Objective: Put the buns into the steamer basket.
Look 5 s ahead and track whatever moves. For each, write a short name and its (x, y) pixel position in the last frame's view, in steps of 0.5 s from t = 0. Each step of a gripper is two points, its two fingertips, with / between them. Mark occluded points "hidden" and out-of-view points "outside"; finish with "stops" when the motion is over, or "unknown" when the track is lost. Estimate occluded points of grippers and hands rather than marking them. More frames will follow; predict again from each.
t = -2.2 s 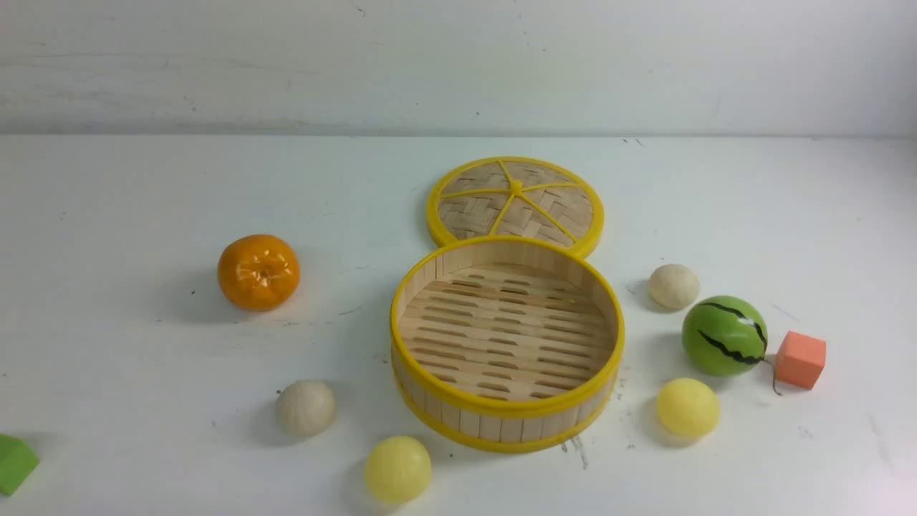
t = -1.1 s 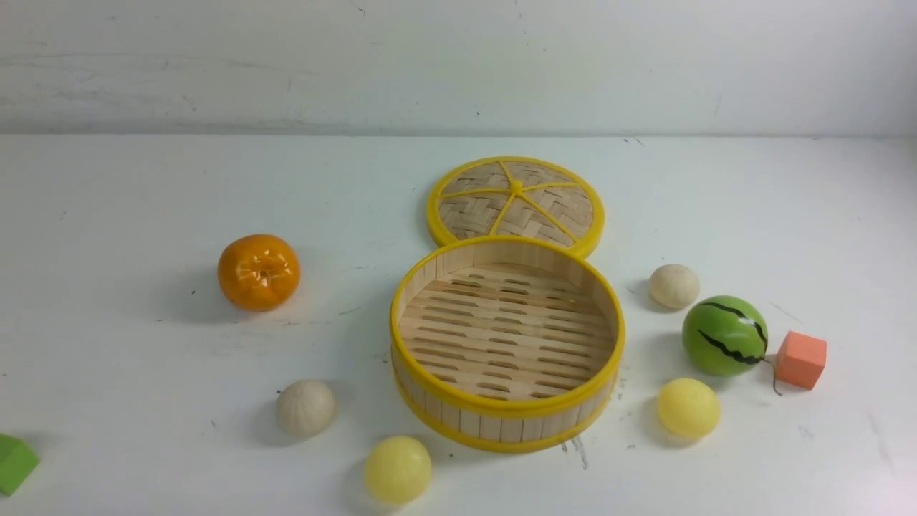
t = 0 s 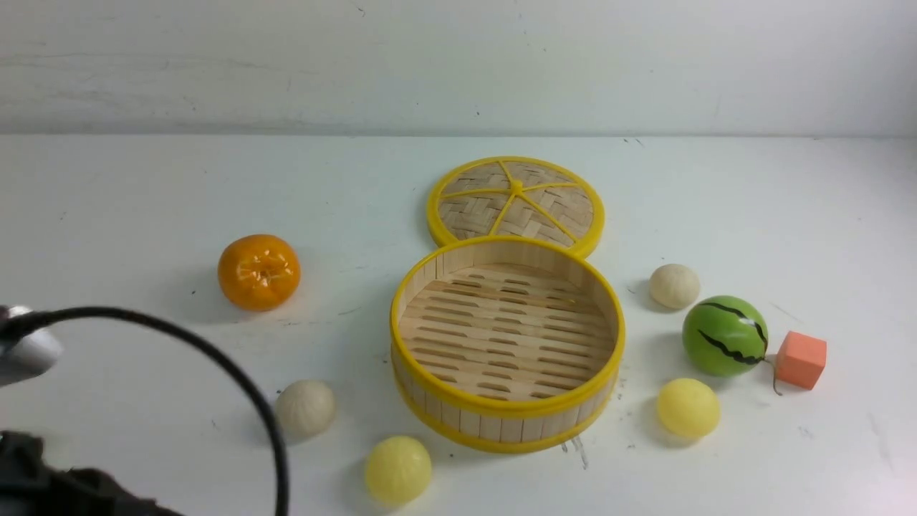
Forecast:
yellow bun: (398, 470) (398, 470) (398, 470) (399, 470) (393, 471) (420, 422) (476, 352) (481, 362) (484, 370) stops
white bun: (305, 407) hidden hidden (305, 407) (305, 407) (305, 407) (305, 407) (305, 407) (305, 407) (306, 406) (316, 390)
robot's left gripper: outside (392, 499)/(392, 499) (381, 460)/(381, 460) (385, 440)/(416, 456) (400, 444)/(419, 455) (410, 361)/(410, 361) (489, 354)/(492, 356) (393, 279)/(425, 293) (290, 379)/(292, 380) (290, 385)/(321, 392) (300, 387)/(318, 392)

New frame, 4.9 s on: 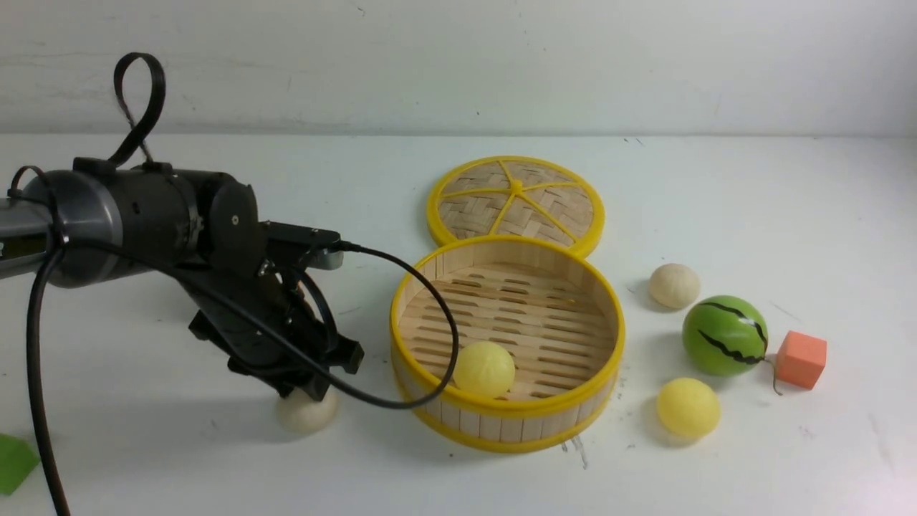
white bun: (307, 406) (351, 328) (446, 322) stops
yellow bun: (688, 409) (688, 409) (688, 409) (688, 409) (688, 409) (688, 409) (688, 409) (688, 409) (688, 409) (688, 409) (671, 398)
robot's left gripper: (296, 384)/(324, 391) (344, 316)/(344, 316) (445, 304)/(451, 307) (405, 205)/(426, 208) (192, 337)/(192, 337) outside outside stops
robot's right gripper: outside outside outside outside outside outside outside (866, 486)/(876, 487) (720, 398)/(723, 398) (686, 382)/(712, 380) (675, 391)/(702, 390)

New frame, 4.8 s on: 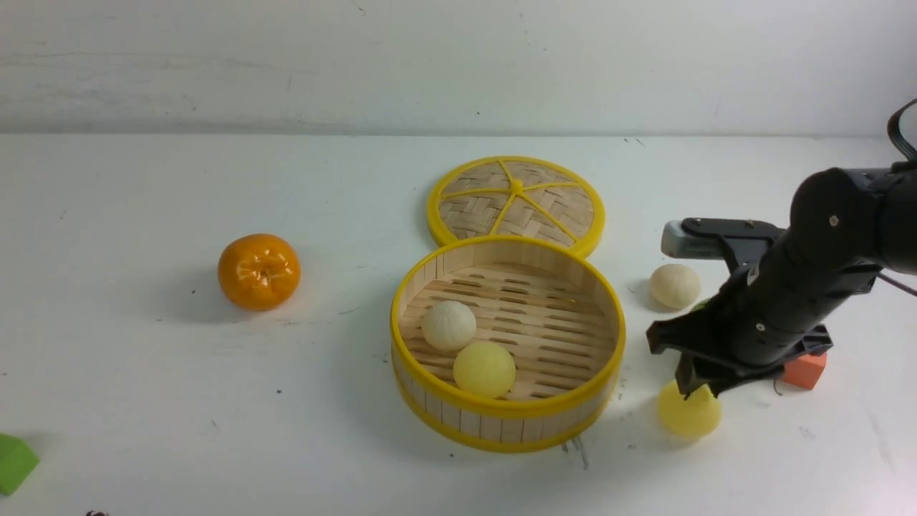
yellow bun: (689, 409) (643, 383) (598, 358) (565, 347) (557, 354) stops
white bun: (673, 287) (673, 287) (673, 287) (673, 287) (673, 287) (673, 287) (673, 285) (580, 264) (530, 280) (521, 296) (520, 295)
robot's right gripper: (677, 384)/(706, 384) (684, 393)/(694, 393) (642, 312)/(644, 312) (553, 335)/(568, 333) (648, 229)/(694, 225) (670, 255)/(700, 256) (668, 272)/(686, 272) (630, 222)/(632, 221) (517, 286)/(533, 282) (611, 210)/(650, 203) (761, 229)/(761, 229)

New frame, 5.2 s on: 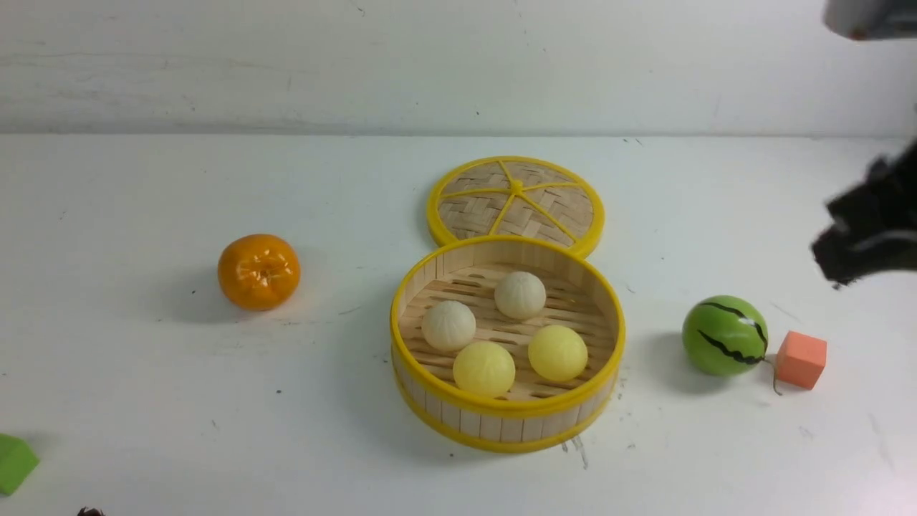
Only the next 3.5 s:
robot's left gripper: outside outside outside outside outside (35, 513)/(35, 513) outside outside
robot's right gripper: (820, 245)/(820, 245) outside outside stops

